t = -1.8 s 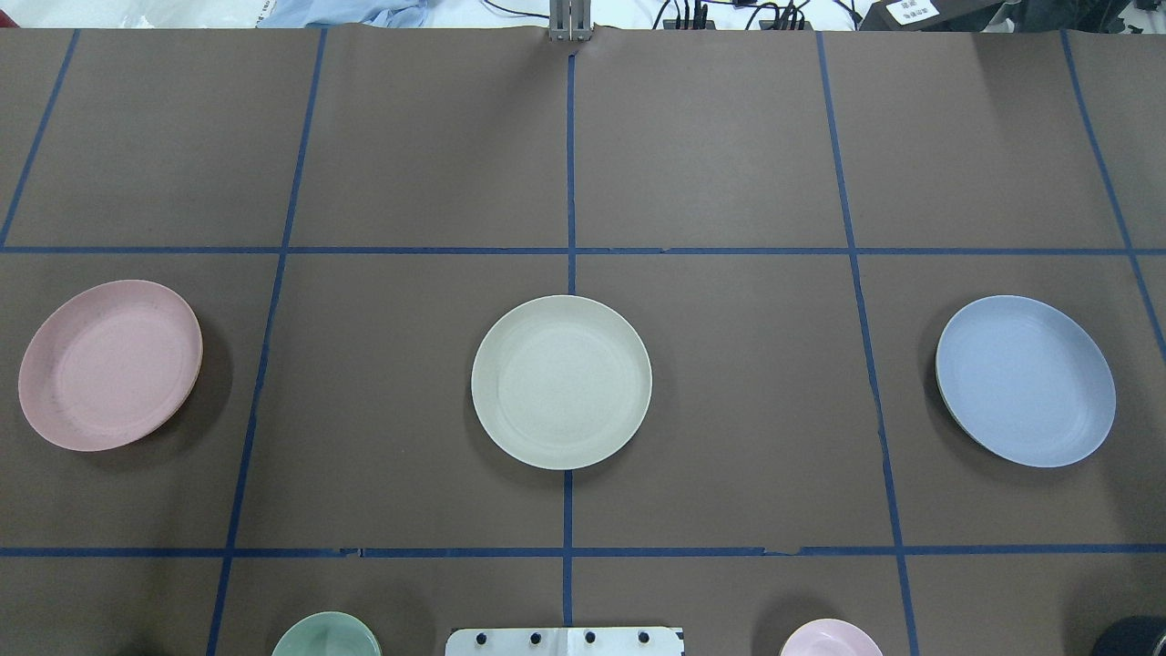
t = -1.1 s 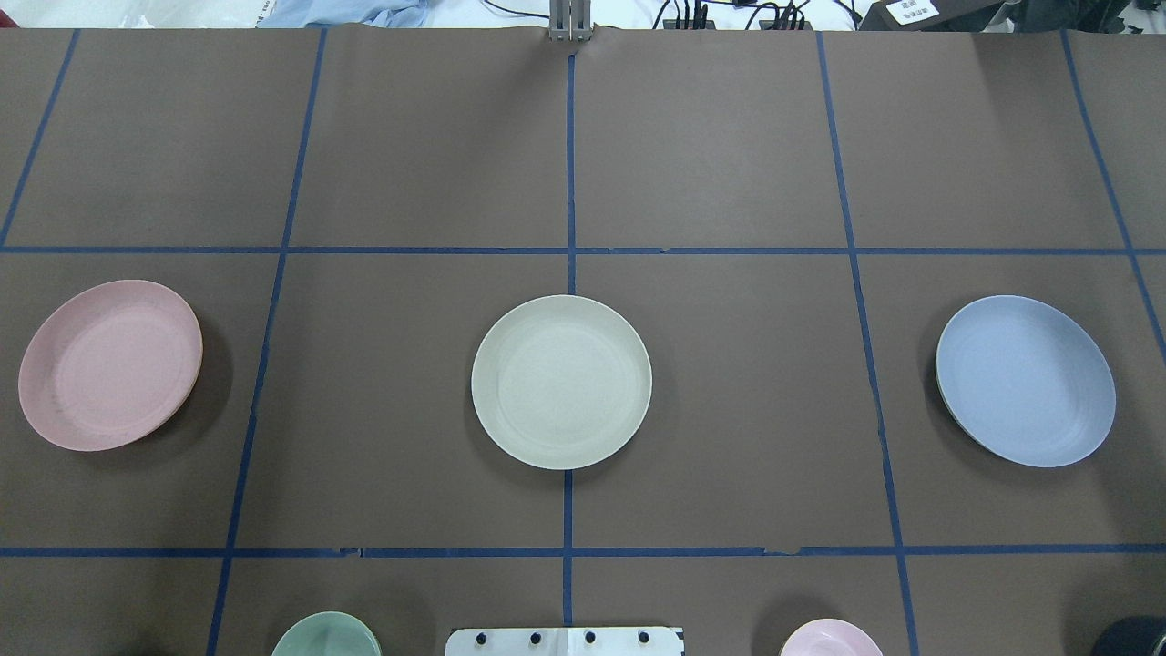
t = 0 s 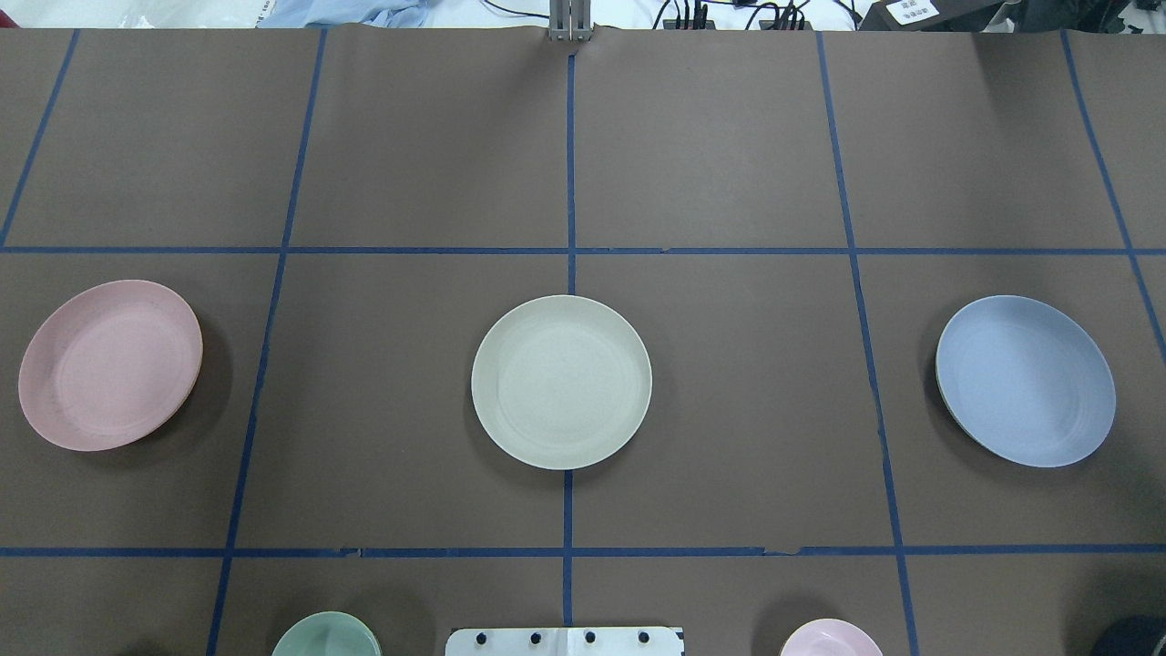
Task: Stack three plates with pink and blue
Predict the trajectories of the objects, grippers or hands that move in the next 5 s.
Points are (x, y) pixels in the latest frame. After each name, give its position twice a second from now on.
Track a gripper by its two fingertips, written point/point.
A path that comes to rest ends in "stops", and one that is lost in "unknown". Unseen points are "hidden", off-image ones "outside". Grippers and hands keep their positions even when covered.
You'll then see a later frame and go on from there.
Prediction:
pink plate: (109, 364) (109, 364) (109, 364) (109, 364) (111, 365) (132, 370) (204, 339) (306, 316) (466, 326) (552, 366) (559, 383)
robot's left gripper: outside outside outside outside/(34, 328) (36, 341)/(65, 347) (61, 345)/(64, 345) (101, 327)/(104, 328) (222, 292)/(224, 292) (405, 325)/(408, 324) (460, 358)/(463, 358) (450, 366)/(475, 362)
robot's right gripper: outside (1147, 202)/outside (1117, 207)/outside stops

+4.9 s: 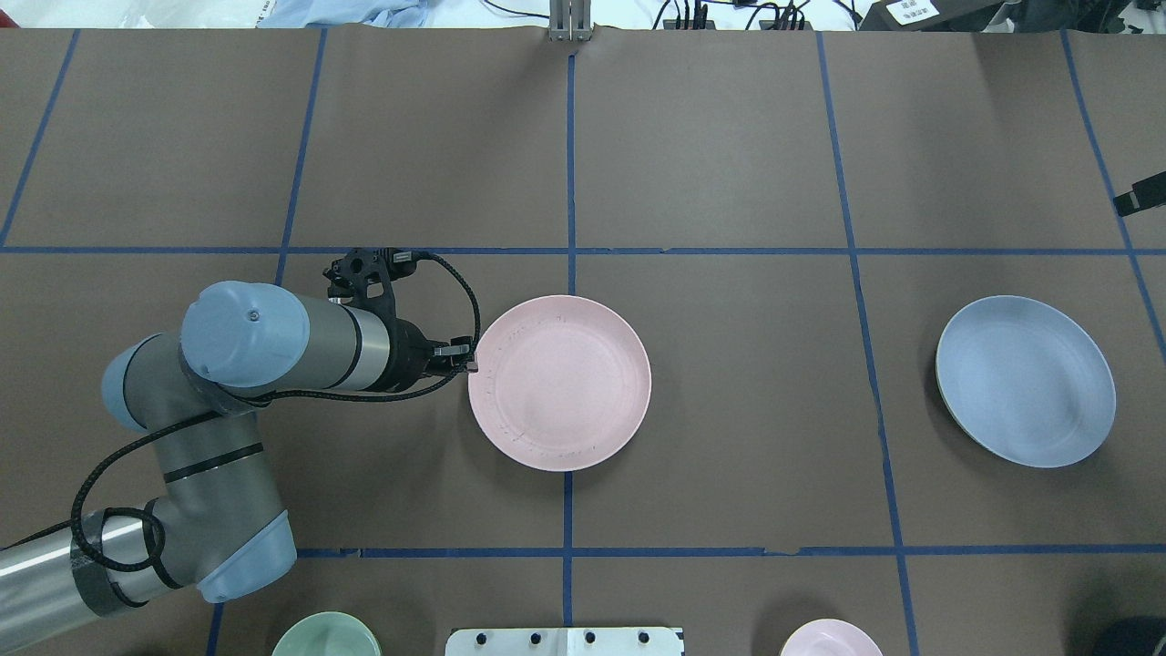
blue plate: (1026, 381) (1026, 381) (1026, 381) (1026, 381) (1025, 382) (1014, 395) (973, 384) (832, 334) (690, 319) (609, 355) (562, 376)
robot's left gripper: (453, 366)/(473, 363) (394, 333)/(458, 330) (229, 239)/(292, 264) (44, 173)/(104, 218) (19, 180)/(78, 225) stops
robot's right gripper: (1117, 212)/outside (1085, 231)/(1153, 217) (1035, 317)/(1100, 310) (1071, 373)/(1129, 366) (1081, 390)/(1119, 385) (1085, 395)/(1102, 392) (1045, 368)/(1049, 367) (919, 302)/(922, 302) (733, 322)/(737, 323) (657, 368)/(660, 369) (640, 371)/(646, 372)

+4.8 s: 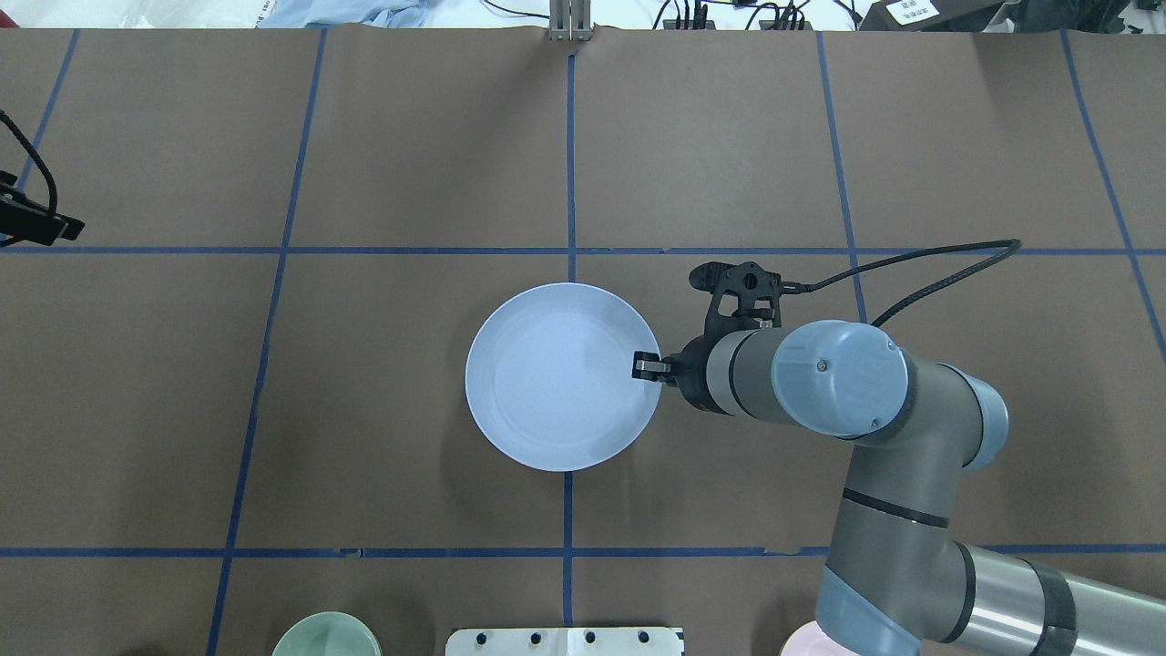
robot's left gripper: (15, 186)/(75, 230) (15, 187)/(76, 231) (3, 186)/(65, 229) outside outside outside outside outside stops
robot's right gripper: (646, 373)/(650, 374) (625, 361)/(664, 366) (702, 267)/(774, 268) (966, 186)/(1038, 160) outside outside outside outside outside outside outside

